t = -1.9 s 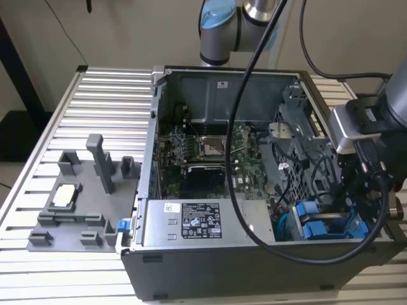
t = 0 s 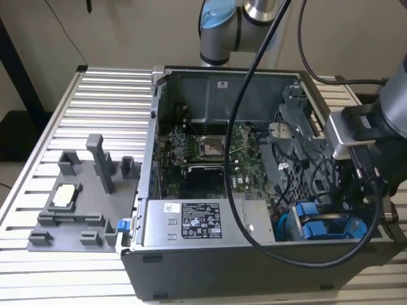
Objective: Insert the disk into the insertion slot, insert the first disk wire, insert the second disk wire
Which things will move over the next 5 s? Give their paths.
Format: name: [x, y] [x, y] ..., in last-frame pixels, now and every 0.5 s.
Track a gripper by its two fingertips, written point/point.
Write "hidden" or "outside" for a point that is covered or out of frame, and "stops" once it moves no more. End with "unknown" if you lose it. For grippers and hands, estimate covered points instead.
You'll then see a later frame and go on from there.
gripper: [331, 199]/[332, 204] [330, 194]/[334, 205] [334, 189]/[338, 201] [338, 183]/[342, 195] [342, 177]/[346, 188] [343, 173]/[348, 185] [343, 173]/[347, 185] [341, 169]/[345, 181] [336, 163]/[340, 174] [332, 157]/[336, 168] [329, 156]/[332, 167]

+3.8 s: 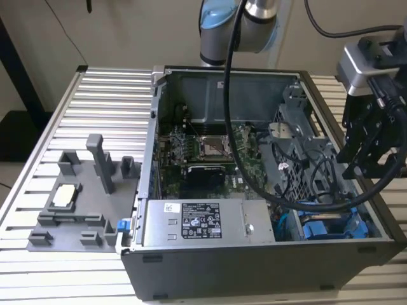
gripper: [338, 165]/[342, 177] [334, 159]/[338, 170] [330, 156]/[334, 167] [325, 156]/[329, 166] [317, 155]/[320, 166] [306, 155]/[309, 166] [297, 154]/[300, 165] [297, 154]/[299, 165] [297, 155]/[301, 166] [298, 153]/[302, 163] [299, 153]/[303, 162]

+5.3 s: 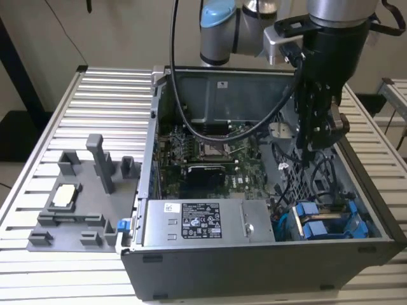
black disk wire with connector: [288, 157] [288, 157] [288, 157] [289, 157] [290, 158] [292, 158] [294, 159] [296, 160] [298, 161] [301, 164] [304, 168]
gripper: [297, 154]/[301, 163] [296, 157]/[300, 166] [297, 161]/[301, 170] [296, 164]/[299, 172] [296, 164]/[300, 173] [298, 168]/[300, 171] [299, 170]/[300, 172] [300, 171]/[301, 173] [303, 175]/[304, 177] [307, 180]/[308, 182] [311, 185]/[312, 187]

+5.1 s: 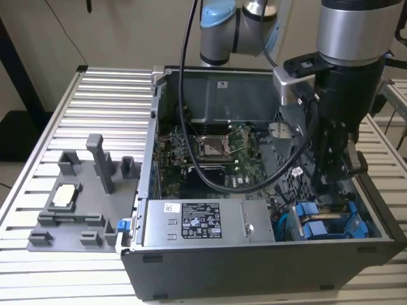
gripper: [312, 186]/[313, 188] [314, 188]/[315, 191] [311, 182]/[312, 185] [309, 176]/[310, 178] [311, 178]/[311, 181] [313, 181]/[314, 184] [316, 185]/[317, 188] [320, 189]/[321, 192] stops

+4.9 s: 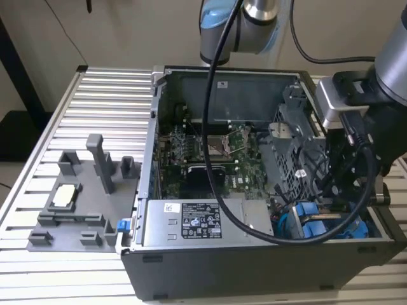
gripper: [320, 188]/[320, 191] [321, 189]/[322, 192] [321, 190]/[322, 193] [321, 190]/[322, 193] [322, 190]/[323, 193] [323, 190]/[324, 194] [325, 191]/[326, 194] [324, 193]/[325, 196] stops

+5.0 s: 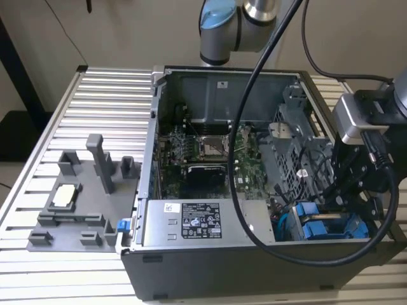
gripper: [322, 196]/[323, 199] [322, 197]/[322, 200] [321, 198]/[322, 201] [321, 196]/[322, 199] [321, 196]/[322, 199] [322, 197]/[323, 200] [322, 198]/[322, 201] [321, 197]/[323, 204] [323, 193]/[325, 200] [323, 192]/[325, 199] [326, 187]/[328, 194]

